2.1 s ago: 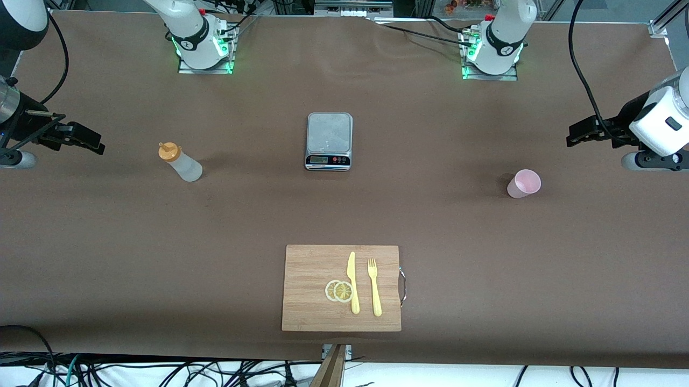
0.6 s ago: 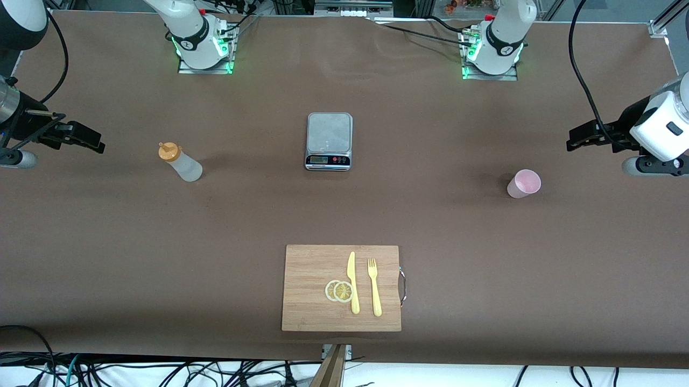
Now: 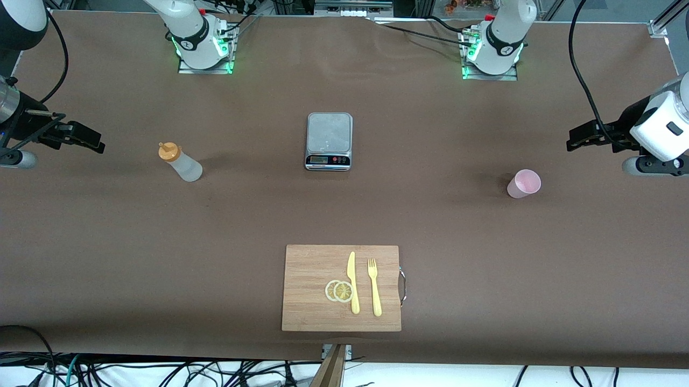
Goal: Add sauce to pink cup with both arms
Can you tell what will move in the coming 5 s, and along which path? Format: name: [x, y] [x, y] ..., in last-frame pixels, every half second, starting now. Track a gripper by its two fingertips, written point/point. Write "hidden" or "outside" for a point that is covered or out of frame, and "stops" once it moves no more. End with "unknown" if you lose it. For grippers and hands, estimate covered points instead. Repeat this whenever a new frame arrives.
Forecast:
robot's left gripper: [569, 146]/[611, 147] [569, 146]/[611, 147] [569, 146]/[611, 147] [569, 147]/[610, 148] [570, 148]/[611, 149] [568, 151]/[608, 151] [569, 151]/[609, 151] [567, 162]/[604, 162] [549, 182]/[580, 184] [534, 181]/[563, 183] [528, 183]/[556, 186]

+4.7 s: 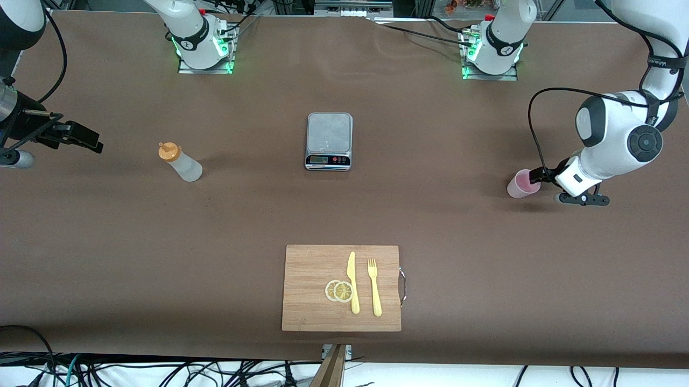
pink cup: [524, 184] [524, 184] [524, 184] [524, 184] [508, 190] [470, 186] [402, 164] [356, 137] hidden hidden [338, 126]
robot's left gripper: [531, 181]/[560, 183] [526, 183]/[554, 186] [526, 184]/[545, 187] [530, 186]/[541, 188] [532, 190]/[534, 191] [482, 192]/[483, 192] [408, 164]/[409, 164] [359, 136]/[360, 137] [342, 126]/[343, 126] [330, 129]/[346, 133] [356, 133]/[390, 136]
robot's right gripper: [59, 145]/[99, 149] [59, 145]/[99, 149] [59, 145]/[99, 149] [60, 144]/[100, 148] [60, 144]/[100, 148] [60, 144]/[100, 148] [58, 144]/[98, 148] [56, 143]/[95, 148] [55, 145]/[95, 148] [98, 169]/[125, 150] [125, 166]/[131, 135]

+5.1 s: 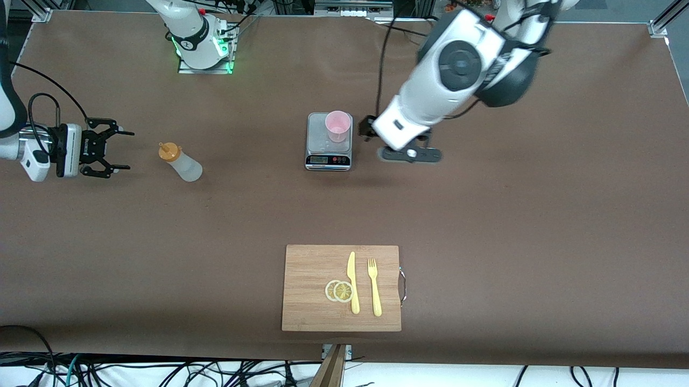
sauce bottle with orange cap: [182, 163] [182, 163] [182, 163] [182, 163] [184, 164] [185, 166] [195, 171] [222, 167] [252, 158] [270, 143] [284, 130]
robot's left gripper: [366, 136]/[401, 138] [480, 151]/[515, 148] [563, 140]/[603, 141] [567, 131]/[609, 134] stops
robot's right gripper: [129, 166]/[133, 135] [160, 171]/[159, 143] [176, 170]/[171, 144] [191, 174]/[185, 149] [198, 174]/[191, 151] [202, 166]/[199, 157] [211, 170]/[208, 162] [229, 169]/[226, 161] [255, 157]/[253, 149] [276, 144]/[275, 135] [284, 133]/[284, 125]

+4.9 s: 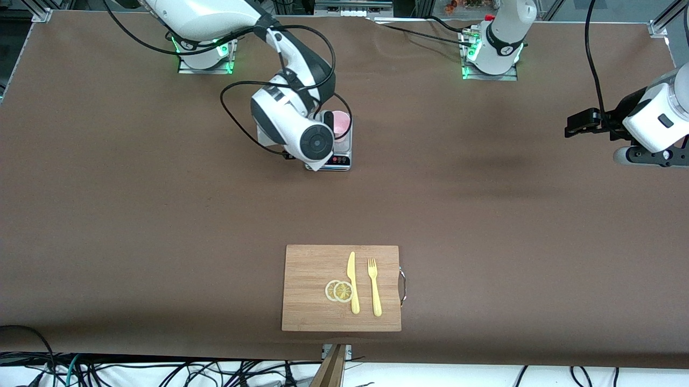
sauce bottle with orange cap: [283, 132] [288, 126] [289, 123] [290, 122] [281, 141] [263, 161] [222, 176] [199, 171] [186, 164] stops
robot's right gripper: [283, 136]/[283, 127] [285, 130]/[285, 122] [285, 127]/[285, 118] [284, 126]/[284, 118] [275, 139]/[275, 130] [261, 162]/[260, 153] [232, 177]/[229, 168] [212, 171]/[209, 163] [203, 162]/[200, 155] [204, 162]/[200, 150] [183, 171]/[172, 147]

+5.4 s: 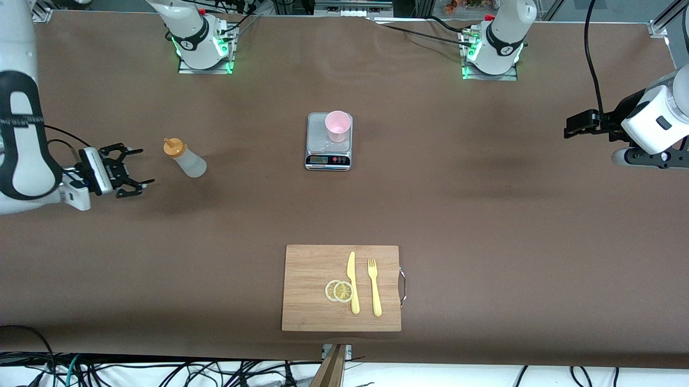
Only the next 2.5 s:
robot's right gripper: [154, 178]/[143, 151] [128, 185]/[131, 153] [122, 178]/[146, 153] [120, 163]/[158, 158] [68, 141]/[109, 145] [34, 133]/[75, 140]

